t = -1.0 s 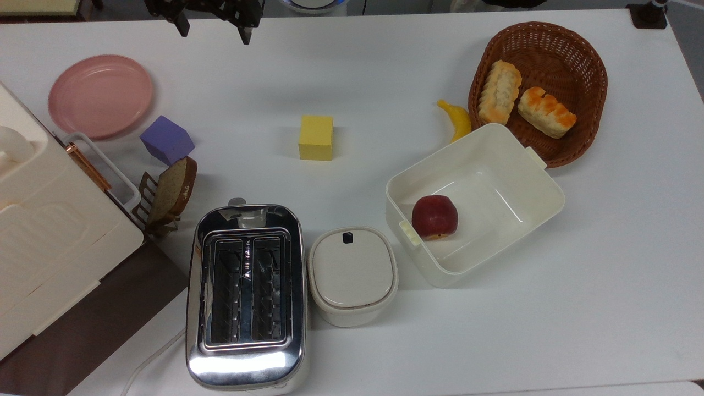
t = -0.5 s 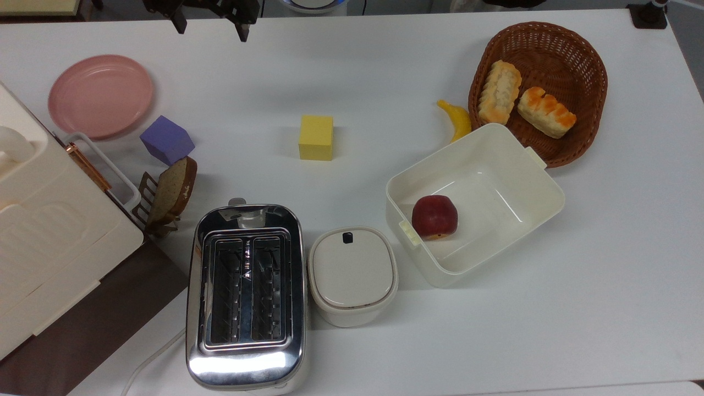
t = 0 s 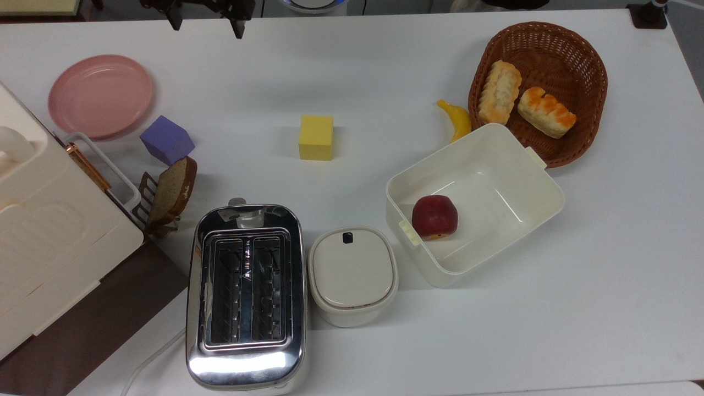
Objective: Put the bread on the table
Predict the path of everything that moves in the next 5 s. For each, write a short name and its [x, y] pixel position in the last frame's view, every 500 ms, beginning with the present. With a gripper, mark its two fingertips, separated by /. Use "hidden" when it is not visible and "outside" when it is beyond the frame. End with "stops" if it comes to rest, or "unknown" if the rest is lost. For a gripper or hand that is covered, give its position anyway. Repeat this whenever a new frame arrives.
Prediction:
black two-finger gripper: [176, 30]/[240, 37] [170, 25]/[233, 33] [167, 23]/[230, 32] [166, 23]/[229, 32] [166, 23]/[229, 32] [167, 24]/[230, 32] [192, 35]/[255, 43] [324, 50]/[385, 50] [450, 49]/[505, 47] [505, 71]/[551, 73] [517, 94]/[555, 100]

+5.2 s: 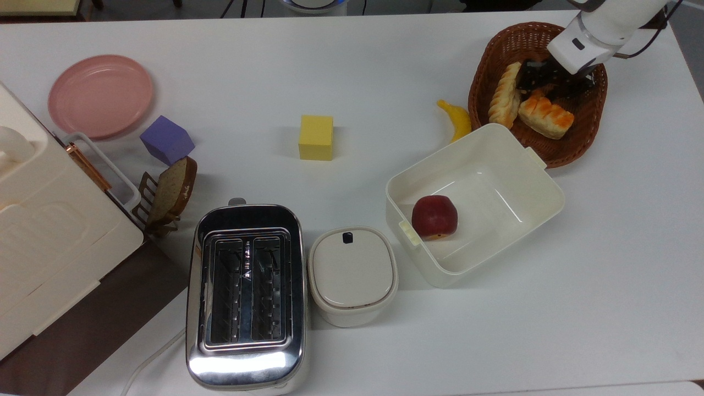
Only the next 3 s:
bread roll with orange-browned top: [546, 116] [545, 116] [444, 94] [353, 133] [399, 161] stops
black two-finger gripper: [520, 100]/[556, 107] [530, 97]/[549, 100] [426, 72]/[446, 75] [331, 87]/[354, 91] [254, 67]/[314, 78] [187, 26]/[250, 39] [174, 15]/[236, 27]

